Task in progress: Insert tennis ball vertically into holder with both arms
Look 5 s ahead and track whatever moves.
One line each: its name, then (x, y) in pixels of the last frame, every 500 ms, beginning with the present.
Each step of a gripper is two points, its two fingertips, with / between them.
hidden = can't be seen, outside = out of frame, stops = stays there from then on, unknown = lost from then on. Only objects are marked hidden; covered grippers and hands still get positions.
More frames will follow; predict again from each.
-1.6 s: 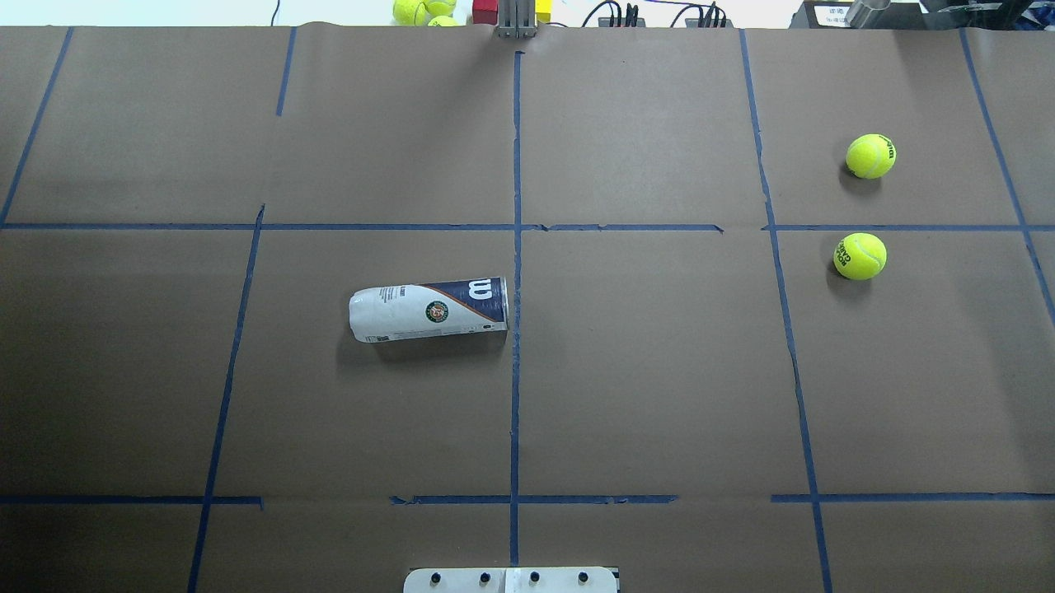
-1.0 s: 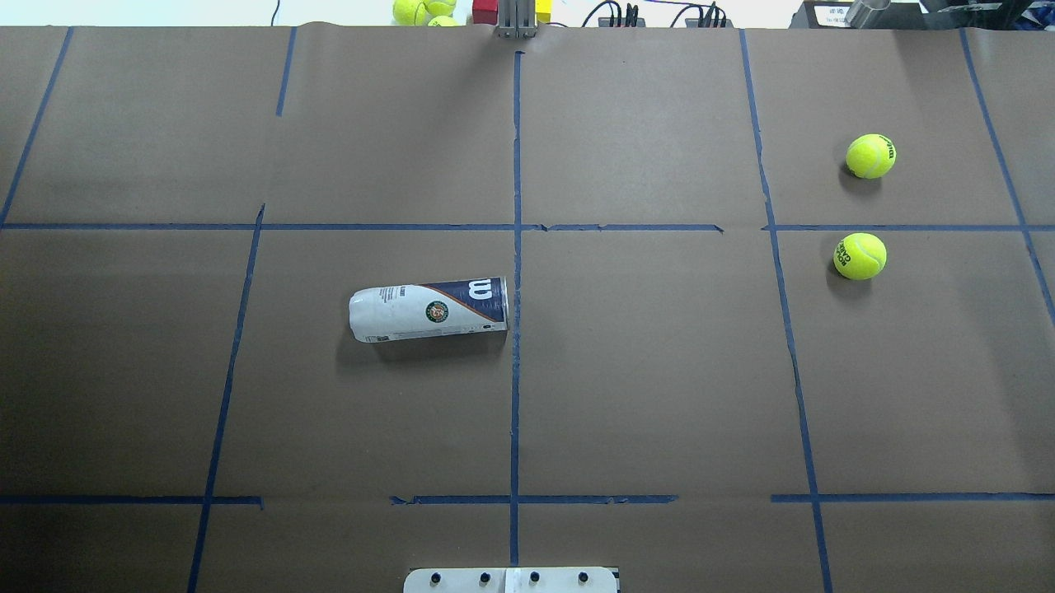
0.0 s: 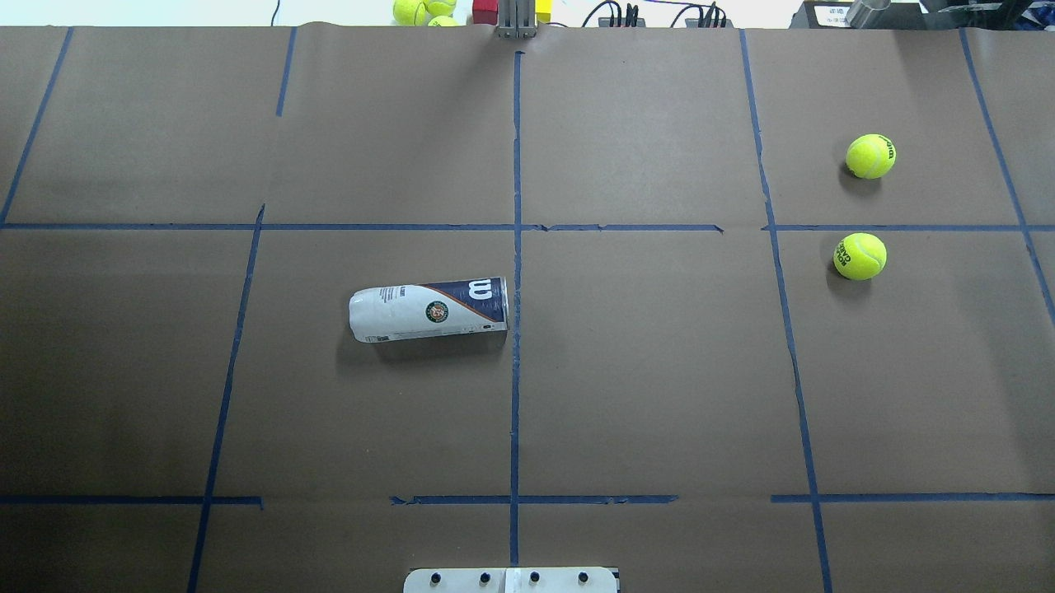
robot's left gripper: outside (27, 133)/(66, 178) (258, 160)/(287, 212) (421, 223)/(447, 283) (468, 226)/(484, 293) (470, 250)/(476, 317) (472, 267)/(477, 332) (481, 268)/(486, 331) (480, 270)/(485, 331) (476, 274)/(481, 333) (475, 279)/(479, 329)

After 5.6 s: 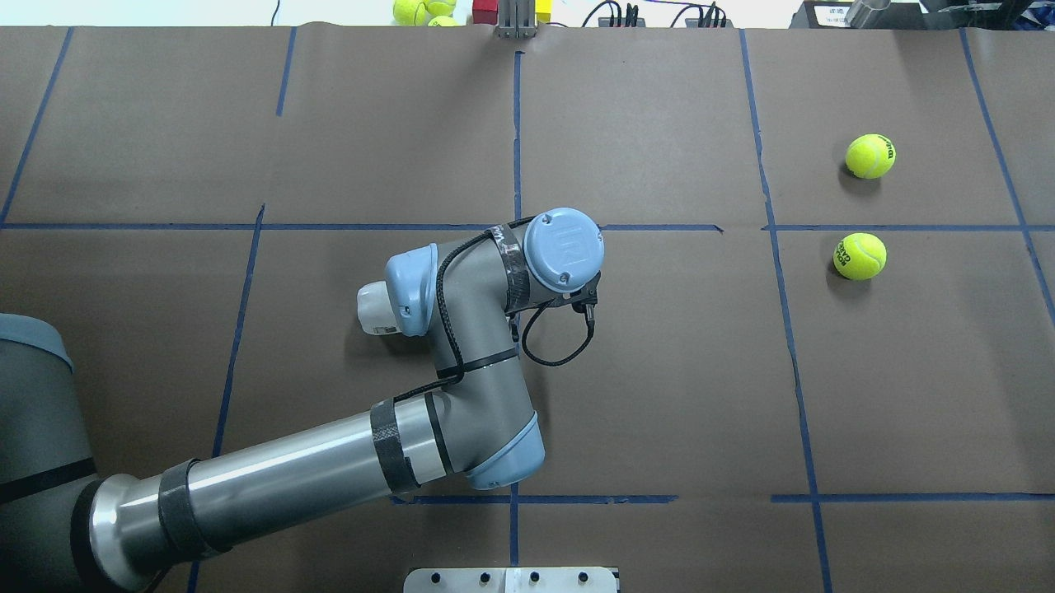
tennis ball can: (438, 301) (479, 279) (510, 260) (521, 247) (528, 242) (520, 232) (506, 237) (502, 252) (509, 269) stops
robot's left gripper: (483, 280)/(486, 315) (513, 246)/(518, 284) (551, 213)/(563, 258) (550, 206)/(568, 251) (542, 197)/(564, 244) (532, 185)/(554, 230) (510, 194)/(531, 235) (507, 215)/(528, 255) (513, 229)/(536, 270) (504, 218)/(534, 267) (501, 214)/(534, 268)

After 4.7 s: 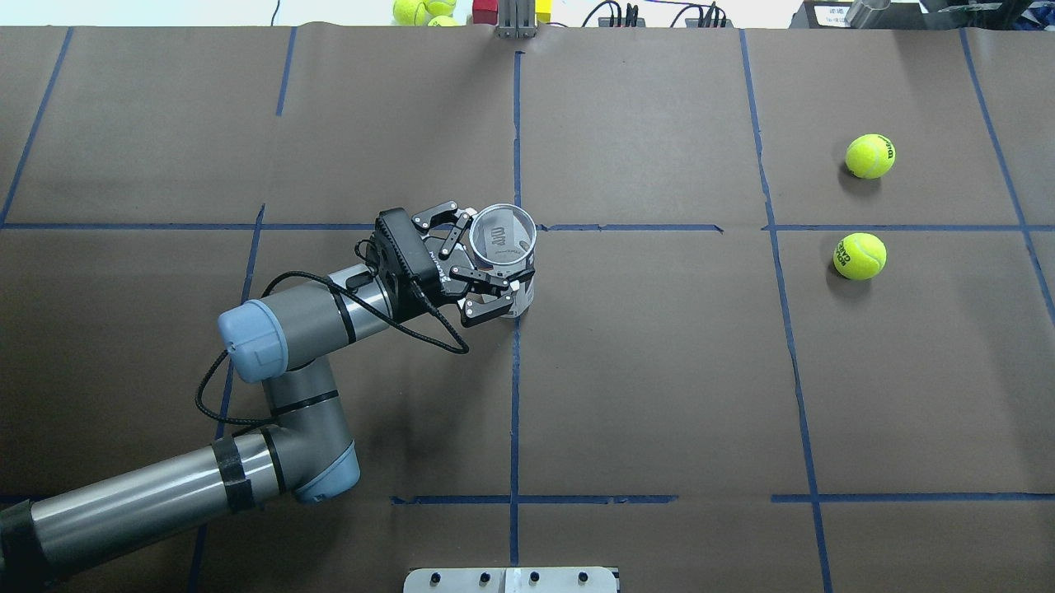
yellow tennis ball: (859, 255) (859, 255) (859, 255) (859, 255) (859, 255) (859, 255) (859, 255) (838, 249) (785, 231) (718, 219) (619, 218)
robot's right gripper: outside outside (1039, 239)/outside (916, 227)/(977, 213) (856, 244)/(913, 231) (841, 253)/(895, 239) (834, 266)/(886, 249) (827, 265)/(864, 252) (789, 241)/(827, 232) (693, 220)/(740, 220) (588, 217)/(641, 224)

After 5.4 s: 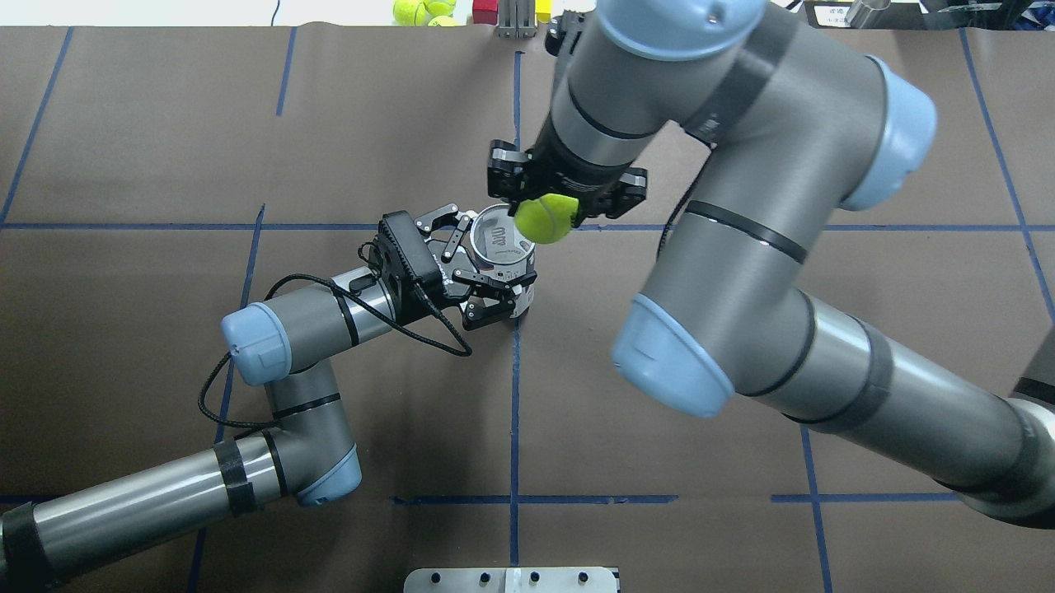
yellow tennis ball: (546, 214) (493, 202) (496, 207) (501, 223) (508, 271) (511, 297) stops
robot's right gripper: (514, 208)/(570, 218) (464, 196)/(520, 206) (468, 205)/(522, 214) (471, 210)/(528, 219) (461, 206)/(540, 219) (495, 215)/(572, 221) (619, 197)/(692, 190) (767, 164)/(833, 140) (851, 147)/(910, 116) (861, 144)/(910, 114) (867, 162)/(910, 133)

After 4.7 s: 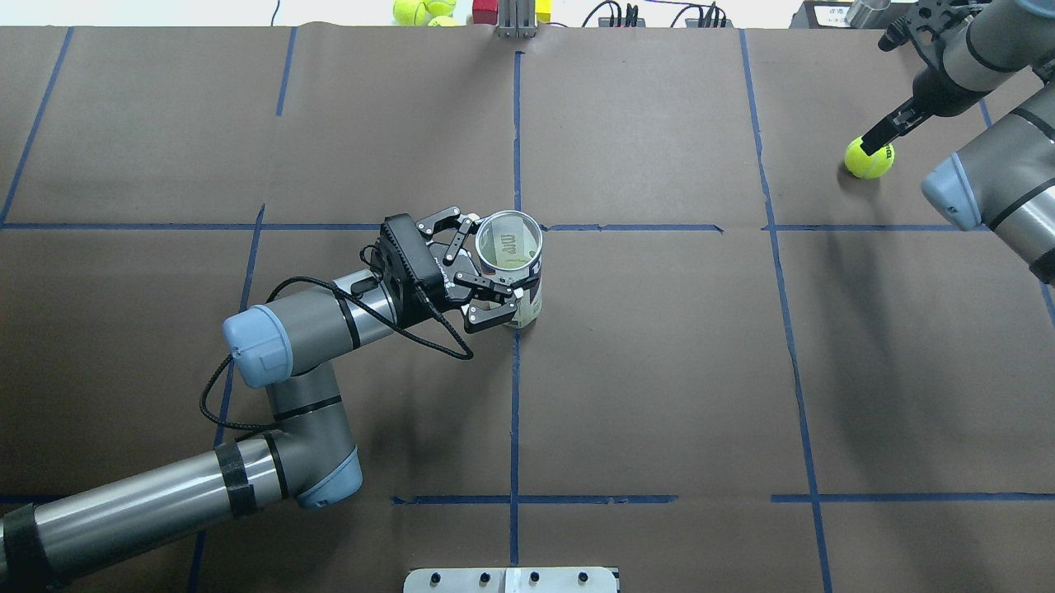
yellow tennis ball: (870, 156) (870, 156) (862, 152) (837, 137) (812, 122) (755, 135) (661, 180) (584, 208) (535, 209) (515, 226) (511, 269)
robot's right gripper: (864, 151)/(910, 121) (865, 170)/(908, 140) (857, 178)/(897, 149) (853, 169)/(882, 148) (815, 139)/(848, 123) (746, 146)/(786, 138) (640, 194)/(688, 193) (551, 226)/(603, 229) (496, 219)/(549, 224) (486, 217)/(544, 223) (472, 220)/(554, 227)

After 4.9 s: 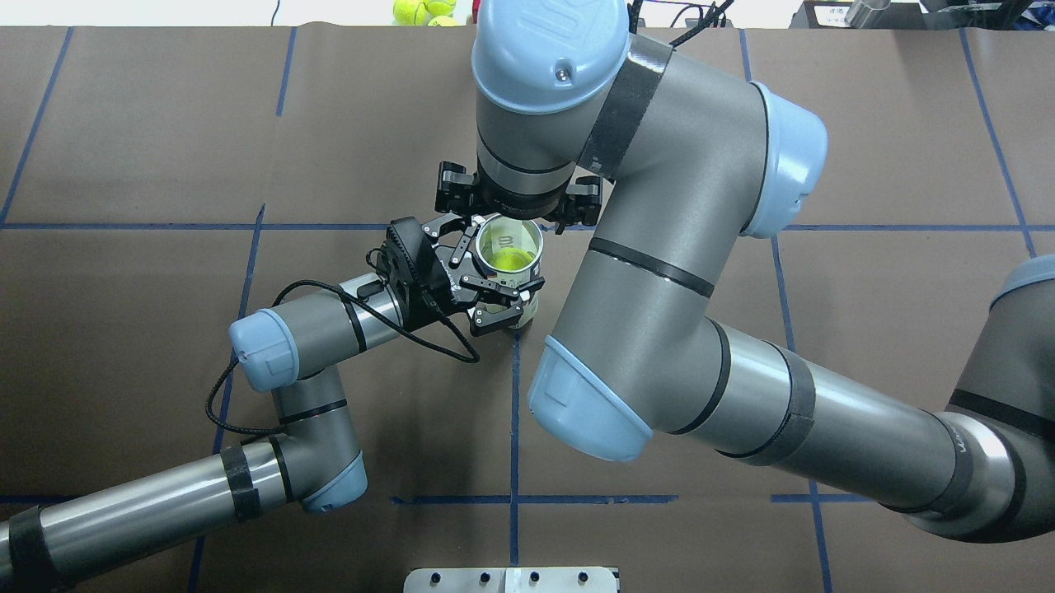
robot's left gripper: (509, 223)/(543, 278) (508, 221)/(543, 276) (508, 219)/(542, 275) (508, 208)/(544, 264) (518, 183)/(558, 244) (494, 140)/(539, 198) (416, 108)/(465, 159) (289, 81)/(340, 127) (113, 73)/(168, 102) outside/(10, 134) outside
robot's right gripper: (473, 219)/(554, 226) (476, 224)/(557, 229) (546, 204)/(625, 202) (675, 182)/(747, 167) (768, 187)/(833, 164) (901, 186)/(961, 157) outside outside outside outside outside

